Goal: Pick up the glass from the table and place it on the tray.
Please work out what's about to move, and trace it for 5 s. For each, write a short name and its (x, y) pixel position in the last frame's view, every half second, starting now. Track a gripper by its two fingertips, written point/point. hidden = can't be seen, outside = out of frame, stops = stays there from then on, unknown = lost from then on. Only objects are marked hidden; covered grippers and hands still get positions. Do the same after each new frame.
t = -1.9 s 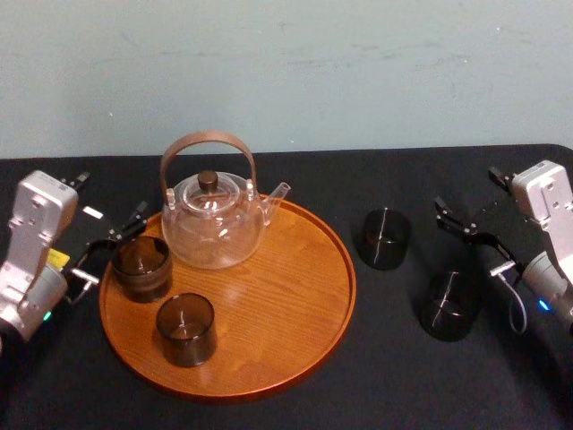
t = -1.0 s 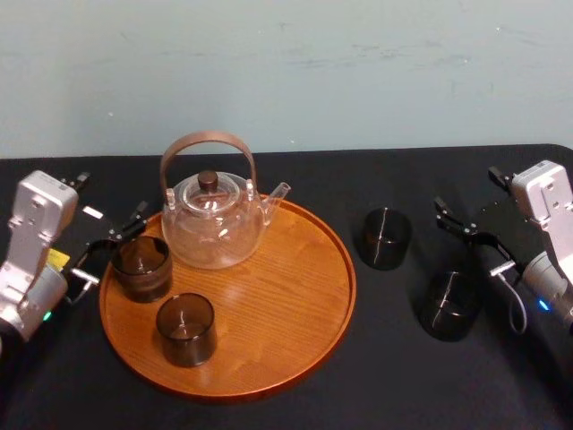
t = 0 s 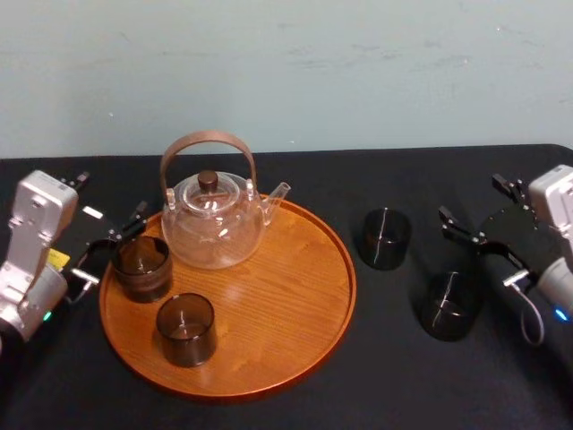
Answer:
robot's right gripper: (445, 207)/(495, 179) (466, 228)/(517, 199) (474, 257)/(524, 226) (462, 284)/(508, 249) (455, 304)/(499, 267) (453, 314)/(496, 279) (448, 320)/(490, 288) (440, 316)/(480, 285) (432, 307)/(472, 277) stops

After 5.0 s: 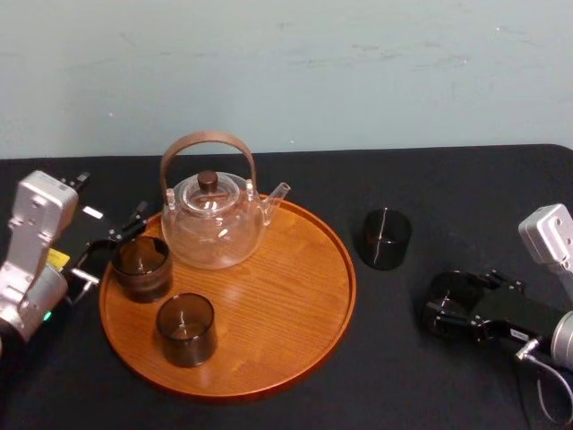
smoky glass cup: (452, 305) (452, 305) (432, 268) (406, 242) (356, 255) (306, 268) (294, 289) (284, 309) (281, 324) (280, 328) (278, 330)
robot's right gripper: (432, 303)/(468, 276) (432, 303)/(468, 276) (422, 271)/(458, 241) (384, 241)/(418, 206) (330, 257)/(359, 217) (285, 277)/(312, 233) (272, 302)/(296, 257) (264, 318)/(287, 273) (261, 333)/(283, 288) (262, 337)/(283, 293) (260, 339)/(282, 295)

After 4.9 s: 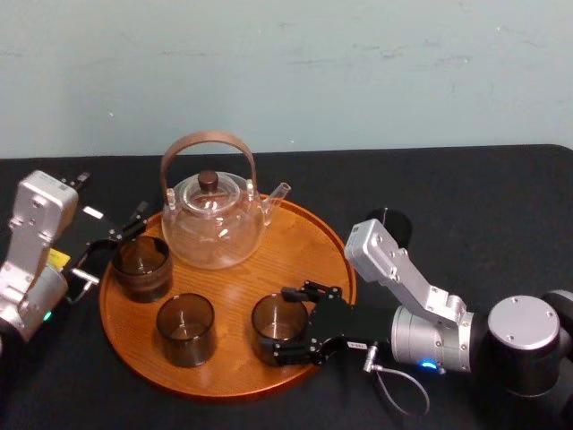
robot's right gripper: (260, 338)/(282, 294) (260, 339)/(282, 295) (260, 341)/(284, 293) (261, 339)/(285, 291) (289, 327)/(314, 281) (338, 329)/(361, 281) (381, 273)/(417, 238) (394, 254)/(434, 226) (390, 251)/(430, 227) (382, 241)/(421, 219) (373, 237)/(412, 215)

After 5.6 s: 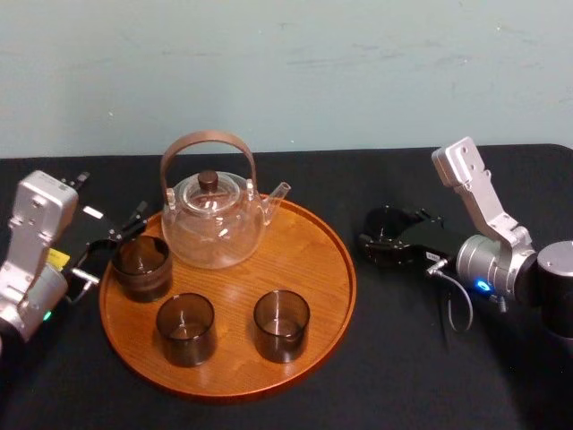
smoky glass cup: (386, 236) (386, 236) (387, 235) (389, 222) (381, 207) (358, 211) (335, 215) (326, 226) (317, 237) (308, 248) (308, 253)
robot's right gripper: (364, 236)/(402, 214) (363, 236)/(400, 214) (365, 235)/(399, 215) (367, 224)/(402, 204) (367, 196)/(403, 172) (344, 201)/(378, 174) (314, 220)/(345, 189) (292, 244)/(318, 210) (287, 246)/(313, 214) (286, 253)/(312, 223) (287, 259)/(313, 229)

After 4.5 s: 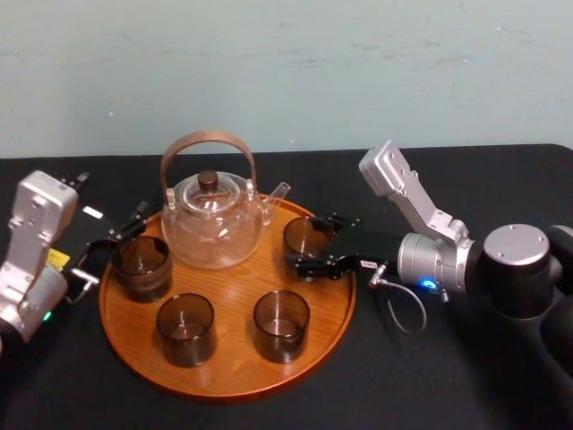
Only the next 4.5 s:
robot's right gripper: (286, 253)/(312, 223) (287, 259)/(313, 229) (286, 261)/(314, 228) (286, 261)/(315, 227) (299, 258)/(327, 224) (338, 258)/(367, 224) (385, 238)/(419, 208) (417, 203)/(461, 186) (423, 211)/(469, 197) (423, 214)/(469, 201)

